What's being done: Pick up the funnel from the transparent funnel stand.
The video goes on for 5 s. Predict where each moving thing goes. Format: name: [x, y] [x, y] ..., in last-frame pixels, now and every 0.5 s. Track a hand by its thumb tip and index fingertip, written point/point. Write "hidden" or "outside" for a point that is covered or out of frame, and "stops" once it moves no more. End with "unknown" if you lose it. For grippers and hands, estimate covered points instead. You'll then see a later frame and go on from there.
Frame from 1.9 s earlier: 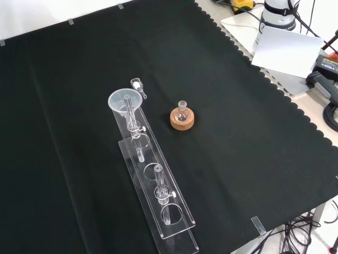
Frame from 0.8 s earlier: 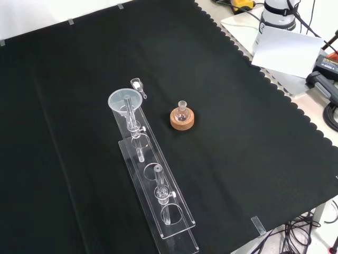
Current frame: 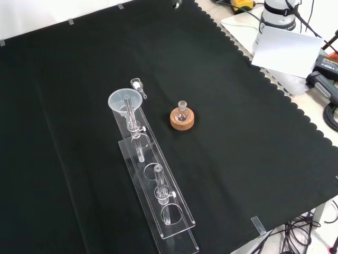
white five-fingered robot hand: [176, 7]/[112, 0] [170, 22]/[106, 4] [165, 37]/[102, 28] [165, 61]/[103, 61] [162, 81]/[102, 87] [158, 98]/[100, 110] [156, 101]/[98, 113] [155, 101]/[100, 113] [153, 102]/[101, 115] [150, 103]/[102, 117] [148, 100]/[103, 111]

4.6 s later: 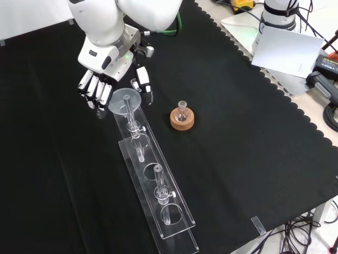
translucent plastic funnel: [125, 103] [127, 103] [129, 102] [133, 102] [134, 102] [134, 102] [134, 102] [134, 101] [136, 101] [137, 100] [140, 90]
white five-fingered robot hand: [149, 103]/[102, 117] [147, 99]/[103, 110] [145, 94]/[104, 103] [142, 87]/[100, 97] [155, 85]/[100, 101] [159, 87]/[102, 104] [161, 90]/[105, 107] [162, 93]/[107, 110] [160, 94]/[111, 110] [158, 95]/[115, 110] [161, 85]/[118, 98]

